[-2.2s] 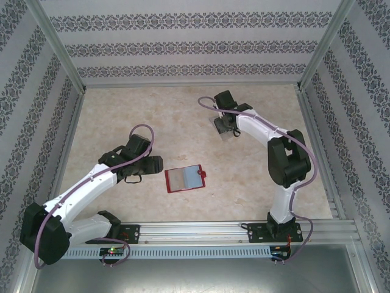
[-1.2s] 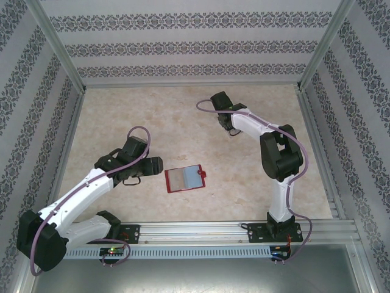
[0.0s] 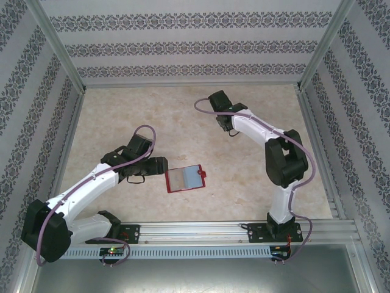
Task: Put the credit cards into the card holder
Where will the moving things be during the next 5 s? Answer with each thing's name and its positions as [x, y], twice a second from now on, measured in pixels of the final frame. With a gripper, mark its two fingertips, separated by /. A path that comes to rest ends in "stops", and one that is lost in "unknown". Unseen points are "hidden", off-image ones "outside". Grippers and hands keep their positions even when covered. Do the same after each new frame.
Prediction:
blue card with grey stripe: hidden [216, 145] [198, 178] [193, 180] [191, 177] [188, 176] [186, 176] [184, 173] [179, 173] [181, 178] [175, 178]
robot's left gripper: [149, 168]/[165, 167] [161, 176]/[173, 174] [165, 180]/[173, 179] [165, 182]/[171, 181] [165, 181]/[167, 181] [164, 181]/[166, 180] [164, 180]/[166, 180] [164, 181]/[166, 181] [163, 183]/[165, 182] stops
robot's right gripper: [235, 118]/[235, 117] [221, 146]/[221, 146] [203, 177]/[204, 177] [198, 180]/[198, 180] [198, 175]/[198, 175] [194, 175]/[194, 175] [194, 176]/[194, 177] [190, 173]/[190, 173] [184, 175]/[184, 175] [187, 180]/[187, 180] [181, 179]/[181, 179]

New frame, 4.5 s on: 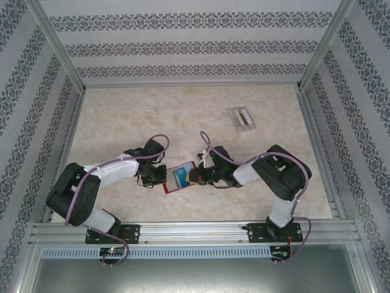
blue card with grey stripe: [181, 178] [175, 178] [173, 176] [172, 174] [170, 174] [173, 174] [177, 175] stops
robot's right gripper: [187, 180]/[187, 180] [181, 179]/[181, 179] [179, 177]/[179, 177] [176, 175]/[177, 176] [170, 176]/[171, 177] [175, 175]/[178, 176] [180, 175]/[183, 176] [182, 175]/[187, 175] [186, 175]/[190, 175] [188, 175]/[188, 175] [180, 178]/[182, 178]

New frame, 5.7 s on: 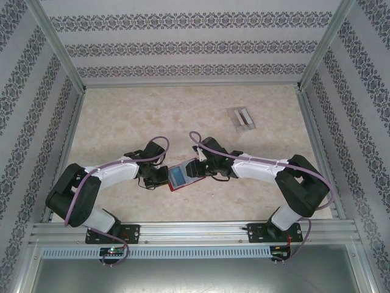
red card holder: [185, 174] [185, 174] [185, 174] [185, 174] [185, 174] [183, 174] [178, 175] [178, 175] [178, 175] [175, 175] [172, 176]
blue card with grey stripe: [177, 176] [177, 176] [177, 176] [177, 176] [177, 176] [174, 176] [170, 176] [170, 176] [170, 176] [167, 176] [163, 176]
robot's right gripper: [188, 172]/[195, 171] [191, 175]/[198, 175] [183, 176]/[187, 175] [186, 171]/[194, 170] [190, 174]/[198, 173] [180, 176]/[183, 175] [175, 171]/[182, 171] [187, 177]/[195, 176] [186, 177]/[193, 176] [181, 178]/[189, 177] [174, 176]/[178, 176]

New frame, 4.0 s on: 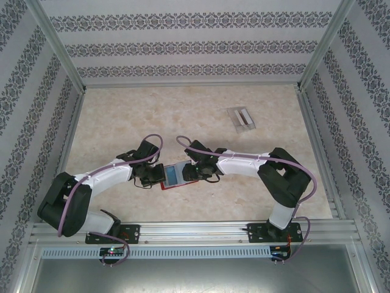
red card holder: [178, 175] [175, 175] [172, 176] [170, 175] [170, 175] [170, 175] [171, 175] stops
blue card with grey stripe: [170, 176] [167, 176] [163, 176] [161, 176] [161, 176] [161, 176] [162, 175] stops
robot's left gripper: [163, 180]/[164, 180] [165, 181]/[166, 181] [166, 181]/[166, 181] [160, 173]/[161, 173] [158, 174]/[162, 172] [152, 176]/[158, 173] [154, 181]/[157, 180] stops
robot's right gripper: [186, 177]/[193, 176] [181, 178]/[189, 177] [174, 176]/[178, 176] [167, 173]/[170, 173] [171, 169]/[177, 170] [178, 173]/[185, 174] [178, 175]/[182, 175] [178, 175]/[186, 175] [182, 177]/[190, 177] [182, 177]/[185, 176] [171, 176]/[177, 176]

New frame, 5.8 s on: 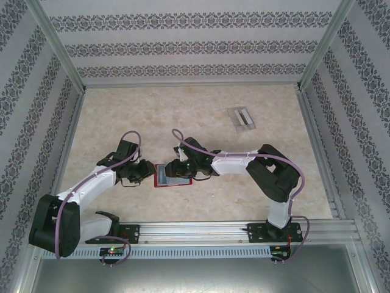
clear plastic card tray: [241, 119] [241, 119] [241, 119] [241, 119] [241, 119] [241, 119] [245, 119] [252, 118] [257, 117] stops
blue patterned card: hidden hidden hidden hidden hidden hidden hidden [251, 117] hidden [240, 123] [183, 165]
robot's left gripper: [150, 175]/[154, 172] [152, 175]/[158, 171] [154, 172]/[160, 169] [149, 171]/[158, 166] [140, 170]/[156, 163] [140, 168]/[157, 162] [141, 170]/[157, 163] [140, 172]/[157, 166] [140, 174]/[157, 168] [143, 181]/[158, 174] [149, 184]/[161, 179]
robot's right gripper: [166, 174]/[173, 175] [165, 172]/[170, 173] [165, 174]/[169, 174] [196, 149]/[202, 150] [237, 116]/[246, 116] [238, 119]/[247, 117] [245, 114]/[254, 112] [252, 113]/[256, 112] [254, 112]/[255, 112] [242, 120]/[242, 120] [185, 163]/[185, 164]

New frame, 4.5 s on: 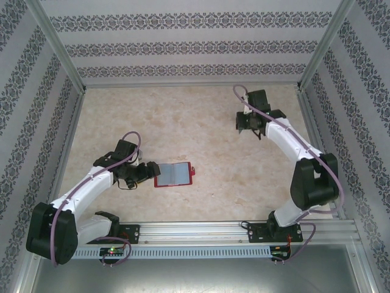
blue patterned card: [240, 123] [183, 165] [178, 172] [180, 174] [178, 173] [174, 171] [173, 171] [172, 170] [170, 172] [167, 173] [166, 175]
robot's left gripper: [143, 181]/[158, 174] [149, 184]/[161, 179] [153, 185]/[161, 181] [157, 184]/[159, 183] [158, 184]/[159, 183] [158, 183]/[158, 183] [158, 183]/[159, 183] [158, 183]/[159, 183] [159, 183]/[159, 183] [159, 183]/[159, 183] [154, 181]/[159, 180]
robot's right gripper: [241, 121]/[241, 121] [184, 164]/[185, 164] [183, 169]/[183, 170] [186, 171]/[186, 171] [184, 171]/[185, 171] [179, 170]/[179, 170] [176, 168]/[176, 169] [178, 168]/[178, 168] [176, 170]/[176, 170] [171, 171]/[171, 172] [172, 172]/[177, 174]

